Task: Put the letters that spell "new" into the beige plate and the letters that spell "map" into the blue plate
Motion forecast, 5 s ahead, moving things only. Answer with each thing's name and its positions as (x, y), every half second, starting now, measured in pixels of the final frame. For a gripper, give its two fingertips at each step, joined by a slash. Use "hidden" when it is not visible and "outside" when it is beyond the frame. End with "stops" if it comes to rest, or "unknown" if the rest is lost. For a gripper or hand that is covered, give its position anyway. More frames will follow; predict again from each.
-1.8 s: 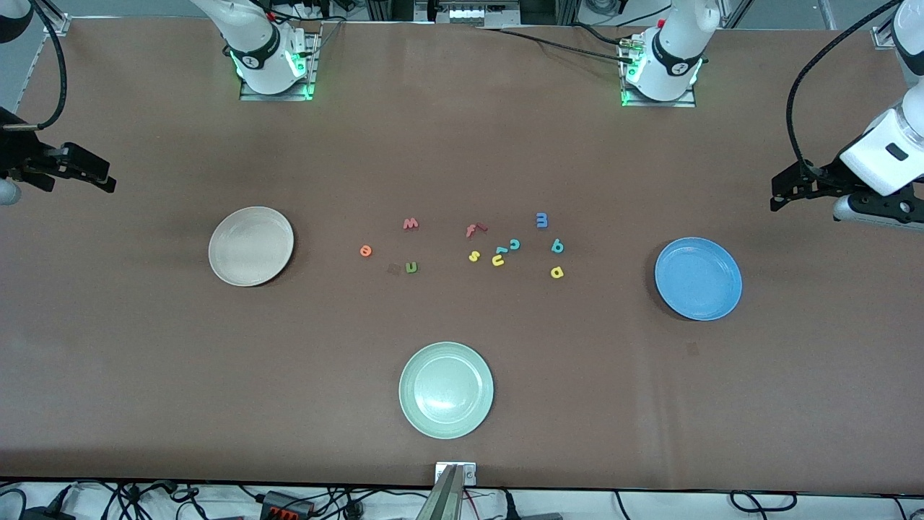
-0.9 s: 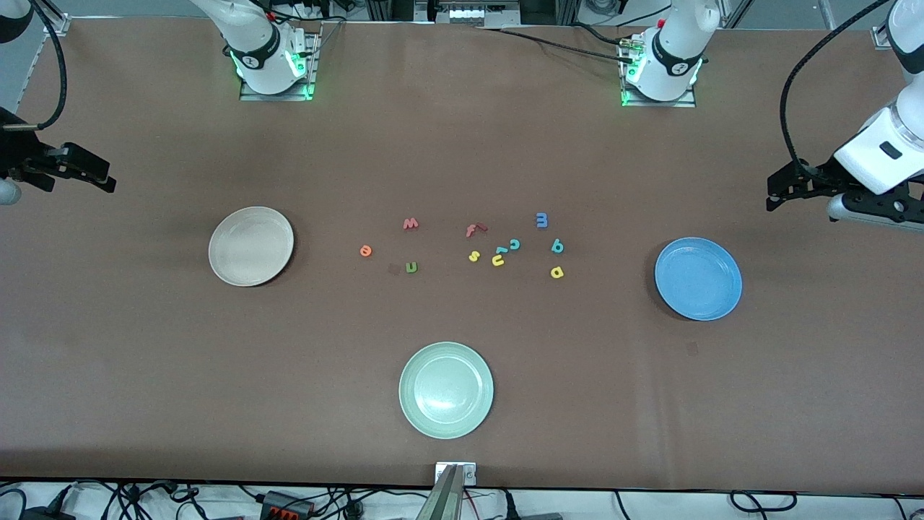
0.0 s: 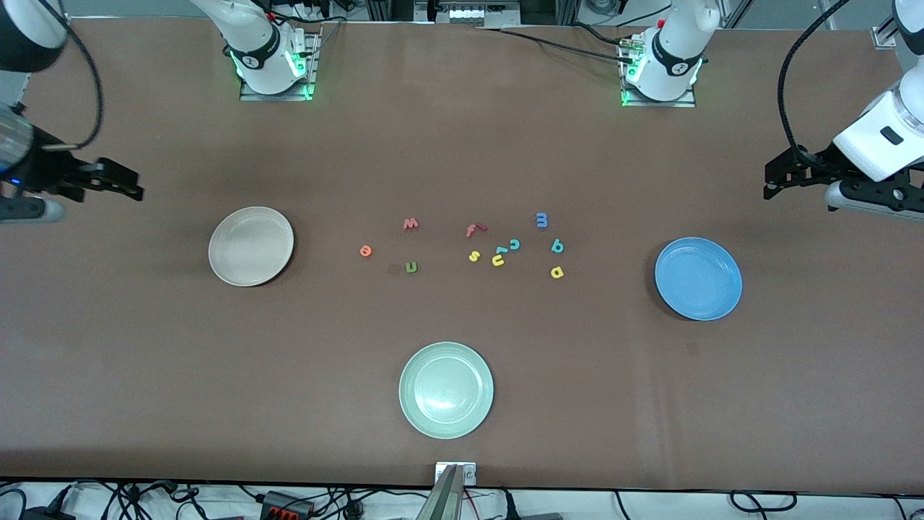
orange letter e: (365, 250) (365, 250) (365, 250) hidden hidden hidden hidden hidden hidden hidden (267, 248)
yellow letter a: (557, 272) (557, 272) (557, 272) hidden hidden hidden hidden hidden (676, 279) stops
robot's left gripper: (766, 195)/(825, 206) (660, 220)/(707, 238) (571, 268)/(613, 271) (541, 269)/(576, 268) (543, 270)/(567, 269) (548, 272)/(558, 271) (604, 272)/(615, 272) (676, 270)/(688, 270) (664, 269)/(692, 271) (569, 251)/(609, 251) (541, 243)/(578, 249)
robot's right gripper: (87, 198)/(141, 196) (227, 235)/(273, 224) (305, 257)/(347, 249) (345, 257)/(381, 253) (348, 255)/(378, 253) (355, 254)/(376, 252) (355, 255)/(366, 255) (269, 252)/(281, 252) (255, 246)/(266, 246) (258, 250)/(295, 250) (324, 237)/(362, 230)

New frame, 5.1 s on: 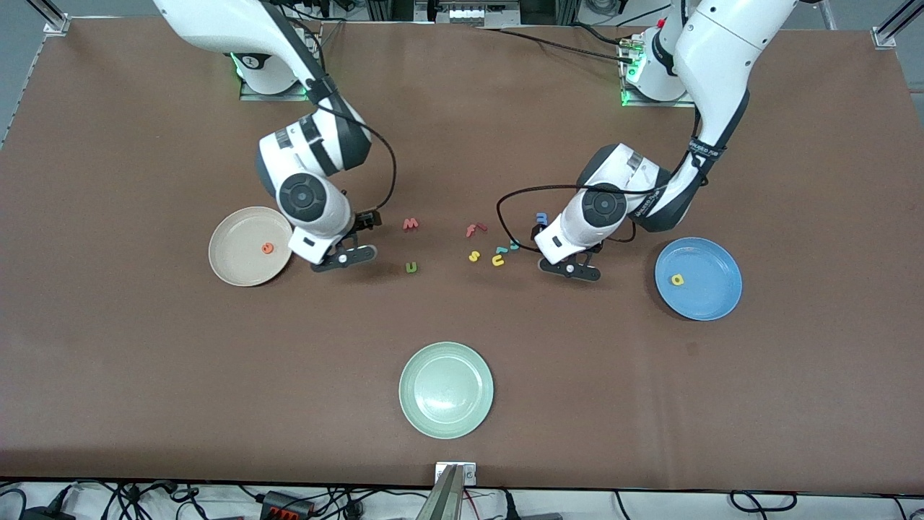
robot's left gripper: (542, 242)/(578, 249) (548, 242)/(571, 250) (552, 246)/(562, 249) (596, 253)/(607, 256) (674, 264)/(686, 269) (673, 257)/(691, 265) (607, 236)/(646, 248) (537, 218)/(575, 220) (532, 218)/(568, 219) (530, 222)/(557, 223) (538, 224)/(548, 224)
robot's right gripper: (330, 235)/(368, 226) (356, 234)/(388, 214) (367, 244)/(389, 214) (403, 238)/(413, 210) (408, 236)/(412, 213) (412, 231)/(414, 211) (412, 232)/(413, 217) (403, 231)/(404, 221) (317, 227)/(321, 216) (227, 234)/(234, 225) (237, 242)/(245, 234)

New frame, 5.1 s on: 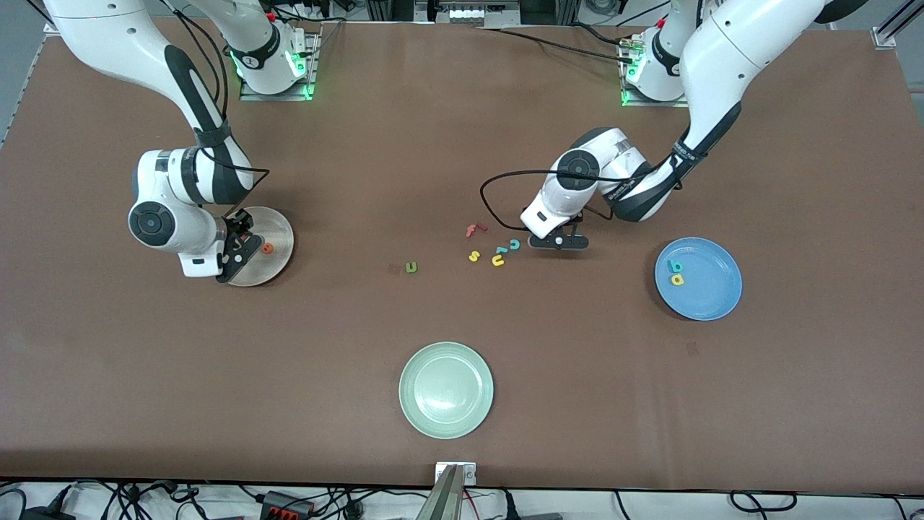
robot's left gripper: (541, 225)/(551, 225) (604, 241)/(616, 243) (684, 262)/(696, 267) (694, 268)/(714, 277) (702, 261)/(743, 280) (741, 230)/(792, 249) (748, 215)/(808, 233) (749, 213)/(807, 223) (759, 212)/(817, 218) (752, 204)/(809, 209) (751, 204)/(809, 209)
robot's right gripper: (237, 245)/(247, 234) (261, 267)/(289, 241) (334, 264)/(367, 247) (390, 262)/(414, 255) (399, 265)/(420, 261) (402, 265)/(418, 262) (402, 267)/(416, 264) (403, 269)/(413, 267) (352, 269)/(363, 267) (269, 240)/(279, 240) (261, 231)/(271, 230)

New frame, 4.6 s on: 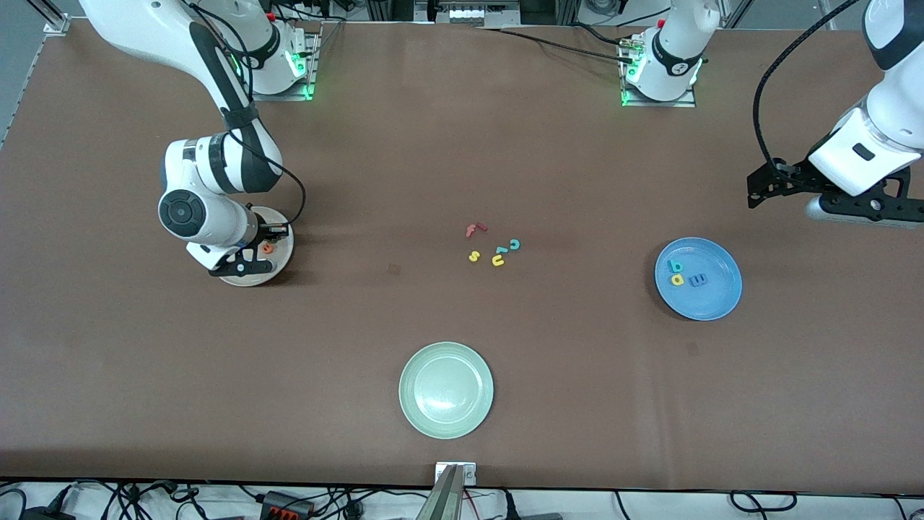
robot's right gripper: (267, 237)/(277, 236) (258, 230)/(268, 230) (240, 227)/(262, 227) (191, 227)/(233, 232) (105, 238)/(153, 247) (32, 215)/(84, 227) (30, 203)/(87, 208) (42, 171)/(98, 175) stops

